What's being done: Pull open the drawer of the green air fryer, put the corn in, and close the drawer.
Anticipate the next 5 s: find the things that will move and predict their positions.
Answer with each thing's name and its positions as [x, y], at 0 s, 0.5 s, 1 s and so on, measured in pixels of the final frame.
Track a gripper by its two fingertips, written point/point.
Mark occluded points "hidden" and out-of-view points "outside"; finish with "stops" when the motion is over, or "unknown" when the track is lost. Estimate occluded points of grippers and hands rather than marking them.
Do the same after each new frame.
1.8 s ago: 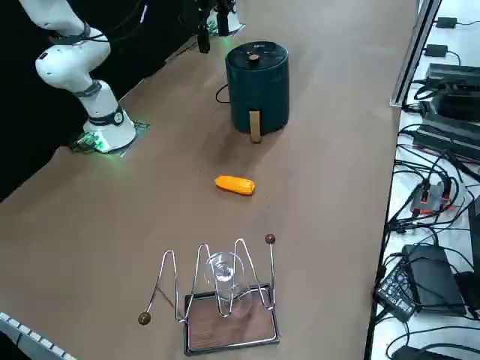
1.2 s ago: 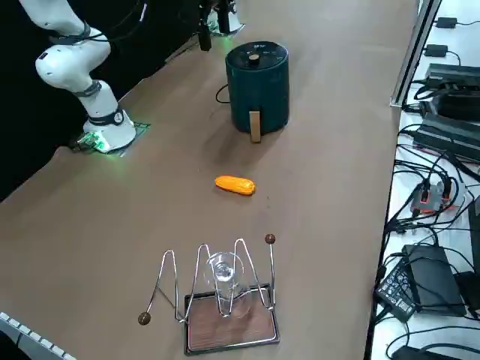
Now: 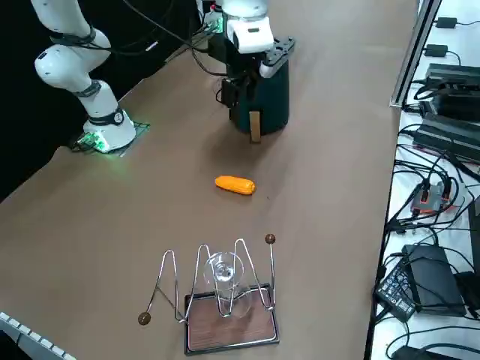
green air fryer drawer with wooden handle: [258, 111] [258, 111] [258, 111] [258, 111] [258, 111] [258, 111] [258, 111] [258, 111] [258, 111] [258, 115] [258, 122]
gripper: [238, 121]/[256, 102] [251, 121]/[271, 105] [245, 128]/[273, 123] [243, 123]/[271, 126] [239, 121]/[265, 125] [243, 116]/[269, 119] [246, 115]/[272, 118] [247, 115]/[271, 118] [252, 118]/[268, 120] [254, 121]/[267, 122] [252, 130]/[265, 131]

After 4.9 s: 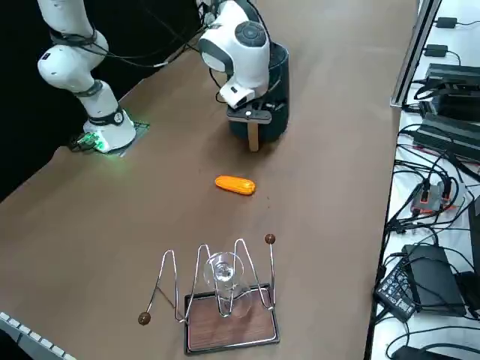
green air fryer drawer with wooden handle: [258, 120] [258, 126] [258, 130] stops
gripper: [252, 127]/[265, 128] [252, 135]/[265, 137] [249, 142]/[263, 143] [246, 143]/[266, 144] [240, 140]/[268, 138] [238, 143]/[266, 133] [233, 161]/[253, 142] [229, 181]/[243, 158] [232, 190]/[244, 167] [240, 191]/[251, 169] [239, 198]/[250, 176]

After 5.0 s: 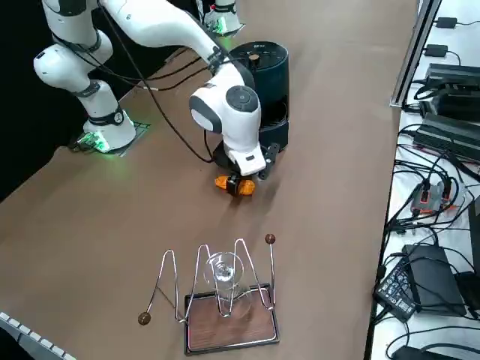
orange-yellow corn cob: [235, 184] [239, 169] [243, 154] [255, 112] [256, 114] [258, 116] [259, 118] hidden hidden hidden hidden
gripper: [239, 198]/[250, 176] [243, 196]/[249, 182] [251, 164]/[256, 150] [263, 123]/[267, 109] [262, 120]/[267, 108] [258, 124]/[266, 103] [255, 125]/[266, 103] [243, 140]/[268, 126] [235, 142]/[264, 140] [231, 146]/[260, 149] [237, 152]/[265, 156]

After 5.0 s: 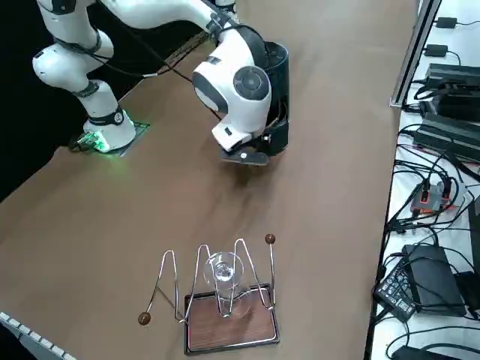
green air fryer drawer with wooden handle: [258, 133] [258, 133] [258, 133] [258, 133] [259, 127] [259, 124] [259, 122] [259, 120] stops
gripper: [237, 152]/[265, 156] [241, 154]/[268, 157] [242, 154]/[268, 157] [248, 155]/[264, 158] [252, 148]/[265, 149] [253, 143]/[266, 143] [254, 140]/[266, 140] [255, 142]/[268, 141] [256, 140]/[268, 139] stops

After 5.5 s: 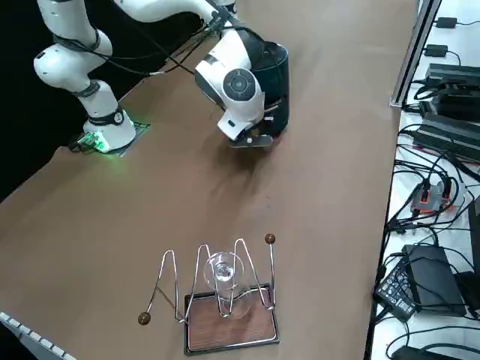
gripper: [254, 132]/[266, 132] [252, 133]/[264, 133] [252, 137]/[264, 137] [252, 137]/[264, 137] [250, 138]/[262, 136] [251, 139]/[263, 137] [253, 136]/[265, 134] [254, 133]/[266, 131] [255, 131]/[267, 129] [256, 130]/[268, 128] [254, 127]/[274, 125]

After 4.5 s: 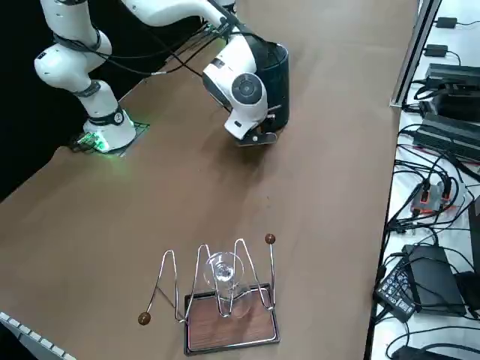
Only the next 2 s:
gripper: [256, 130]/[268, 128] [254, 127]/[274, 125] [253, 127]/[279, 122] [247, 118]/[274, 109] [243, 102]/[265, 83]

